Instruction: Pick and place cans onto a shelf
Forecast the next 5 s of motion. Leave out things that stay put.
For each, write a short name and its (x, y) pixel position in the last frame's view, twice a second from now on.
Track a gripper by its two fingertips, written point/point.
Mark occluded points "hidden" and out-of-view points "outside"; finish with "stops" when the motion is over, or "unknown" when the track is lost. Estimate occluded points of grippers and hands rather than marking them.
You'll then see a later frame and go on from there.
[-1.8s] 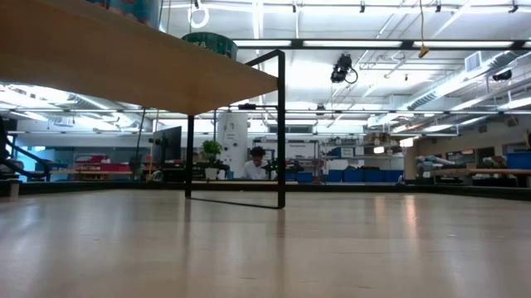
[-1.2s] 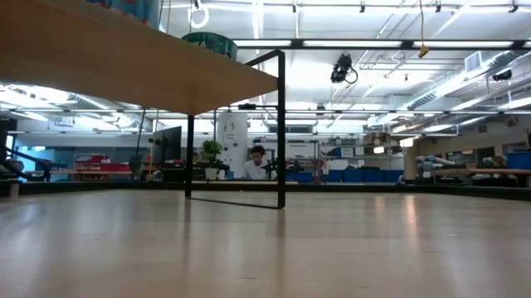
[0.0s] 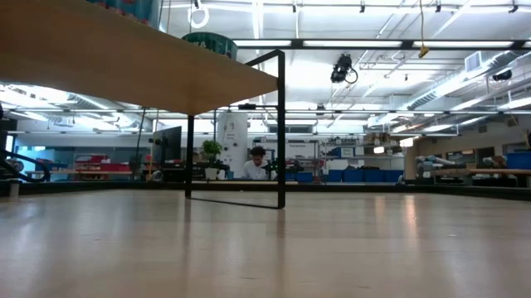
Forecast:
robot's left gripper: outside outside (122, 6)/(121, 4) (123, 28)/(122, 27) (117, 25)/(115, 23) (120, 27)/(118, 26) (130, 38)/(129, 37) (137, 68)/(136, 68) (140, 82)/(140, 81) stops
robot's right gripper: outside outside (394, 5)/(393, 7) outside outside/(419, 2) (403, 70)/(402, 72) (402, 91)/(401, 93) (402, 91)/(401, 93) (402, 90)/(401, 92) (401, 93)/(400, 94) (406, 79)/(405, 81)

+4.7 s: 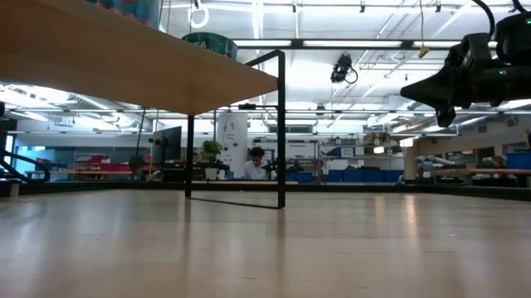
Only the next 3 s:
robot's right gripper: (401, 93)/(400, 94) (408, 76)/(407, 78) stops

